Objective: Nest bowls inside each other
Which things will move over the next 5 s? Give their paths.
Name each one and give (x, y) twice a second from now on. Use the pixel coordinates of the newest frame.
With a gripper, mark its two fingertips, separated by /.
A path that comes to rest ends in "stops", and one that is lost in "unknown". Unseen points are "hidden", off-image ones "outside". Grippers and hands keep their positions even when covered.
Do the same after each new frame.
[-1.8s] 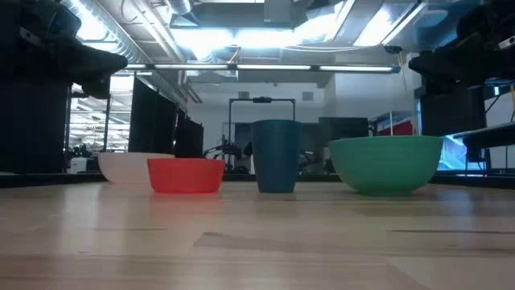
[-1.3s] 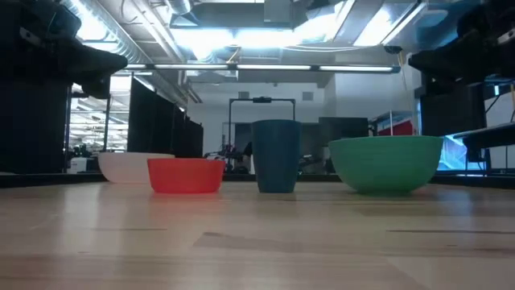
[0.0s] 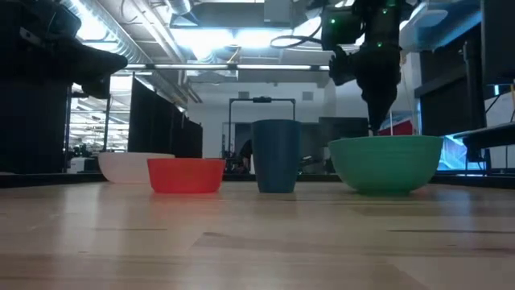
green bowl: (385, 164) (386, 164) (386, 161) (365, 140) (367, 133) (378, 135) (381, 140) (385, 145) (389, 149) (384, 152) (392, 155)
dark pink bowl: hidden hidden hidden (395, 167) (395, 167) (395, 167) (393, 166) (391, 166) (389, 166) (384, 164) (392, 164)
robot's right gripper: (373, 125)/(374, 129) (385, 155)/(385, 156) (385, 151)/(385, 151) (384, 137)/(384, 137) (393, 128)/(393, 128) (403, 130)/(403, 130) (407, 133)/(407, 133) (410, 136)/(410, 136) (405, 143)/(410, 142) (392, 142)/(407, 142) (387, 125)/(402, 126)

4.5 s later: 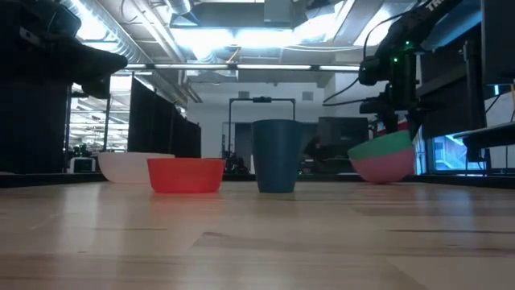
robot's right gripper: (392, 142)/(407, 142) (388, 126)/(403, 128) (377, 95)/(388, 102) (411, 63)/(409, 77) outside/(459, 30) outside outside outside outside (421, 147)/(421, 147) (380, 156)/(380, 156)

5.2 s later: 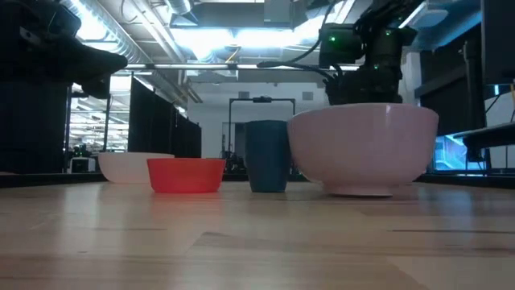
translucent white bowl: (136, 168) (136, 168) (136, 168) (136, 168) (136, 168) (136, 168) (136, 168) (136, 168) (136, 168) (136, 168) (181, 125)
robot's left gripper: (126, 62)/(126, 62) (126, 62)/(126, 62) (126, 62)/(126, 62) (126, 62)/(126, 62) (126, 62)/(126, 62) (126, 62)/(126, 62) (131, 57)/(131, 57) (153, 71)/(156, 69) (161, 137)/(168, 138) (156, 157)/(162, 158) (165, 157)/(165, 157)
robot's right gripper: (372, 154)/(372, 155) (377, 154)/(380, 156) (348, 109)/(352, 113) (366, 116)/(372, 116) (331, 112)/(339, 118) (275, 87)/(282, 98) (294, 95)/(302, 106) (295, 95)/(302, 105) (309, 97)/(307, 106) (315, 99)/(314, 107) (320, 73)/(321, 83)

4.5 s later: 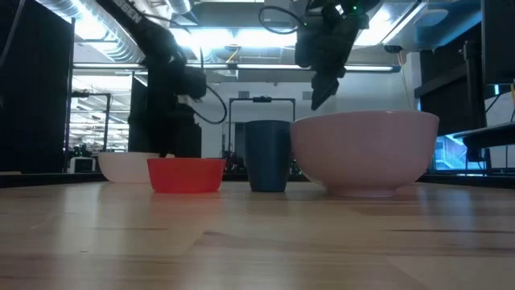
translucent white bowl: (136, 168) (181, 125) (239, 78) (340, 37) (355, 74) (359, 100) (363, 111) (363, 117) stops
robot's left gripper: (156, 157)/(162, 158) (165, 157)/(165, 157) (237, 61)/(237, 61) (333, 24)/(333, 24) (341, 90)/(341, 90) (338, 96)/(336, 97) (334, 90)/(330, 89) (334, 65)/(329, 62) (252, 22)/(253, 12) (191, 61)/(190, 54) (188, 74)/(188, 69)
robot's right gripper: (315, 99)/(314, 107) (320, 73)/(321, 83) (349, 13)/(352, 29) (364, 7)/(367, 24) (368, 12)/(372, 28) (369, 12)/(373, 28) (369, 12)/(373, 28) (370, 13)/(373, 29) (370, 59)/(373, 71) (375, 91)/(379, 96) (381, 133)/(382, 135)

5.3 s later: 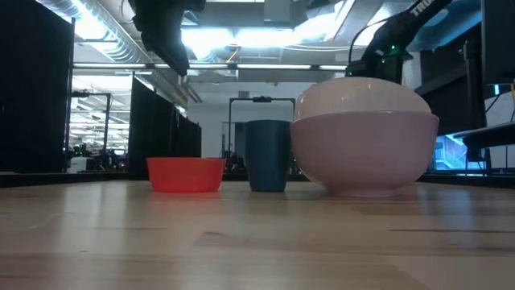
green bowl: hidden hidden hidden hidden (380, 90) (359, 40) (352, 57) (354, 85) (356, 114) stops
dark pink bowl: hidden hidden hidden hidden hidden (358, 54) (351, 70) (354, 97) (356, 126) stops
translucent white bowl: (363, 119) (363, 119) (363, 119) (363, 119) (363, 119) (363, 122) (363, 132) (364, 139) (364, 131) stops
robot's left gripper: (187, 74)/(188, 69) (185, 75)/(186, 71) (181, 78)/(181, 74) (180, 79)/(179, 75) (179, 79)/(179, 75) (177, 80)/(178, 76) (171, 82)/(171, 78) (171, 82)/(172, 78) (173, 81)/(173, 78) (198, 91)/(194, 87) (200, 149)/(188, 149)
robot's right gripper: (381, 146)/(382, 147) (379, 141)/(380, 144) (380, 148)/(379, 150) (380, 149)/(380, 149) (390, 76)/(390, 76) (377, 26)/(377, 26) (370, 31)/(370, 31) (375, 70)/(375, 71) (378, 91)/(370, 98) (367, 13)/(351, 34) outside/(353, 6)

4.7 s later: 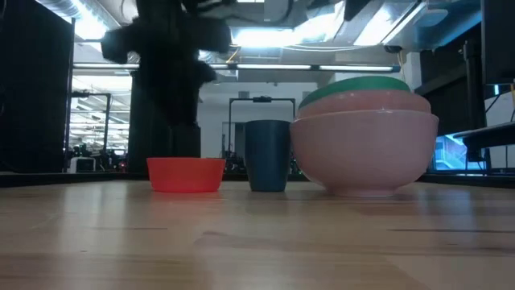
small red bowl: (186, 175) (186, 175) (196, 155) (250, 79) (316, 43) (352, 81) (348, 101) hidden hidden hidden hidden
robot's left gripper: (198, 121)/(187, 121) (200, 164)/(190, 165) (198, 157)/(196, 157) (231, 19)/(231, 19) (324, 21)/(324, 21) (340, 93)/(340, 93) (341, 98)/(337, 99) (306, 62)/(301, 60) outside outside outside
robot's right gripper: outside/(349, 18) outside/(355, 4) outside/(364, 11) outside/(385, 8) (416, 16)/(414, 32) (421, 19)/(421, 37) (418, 20)/(419, 37) (424, 36)/(422, 51) (419, 32)/(415, 47) (415, 23)/(409, 40) (417, 12)/(410, 34)

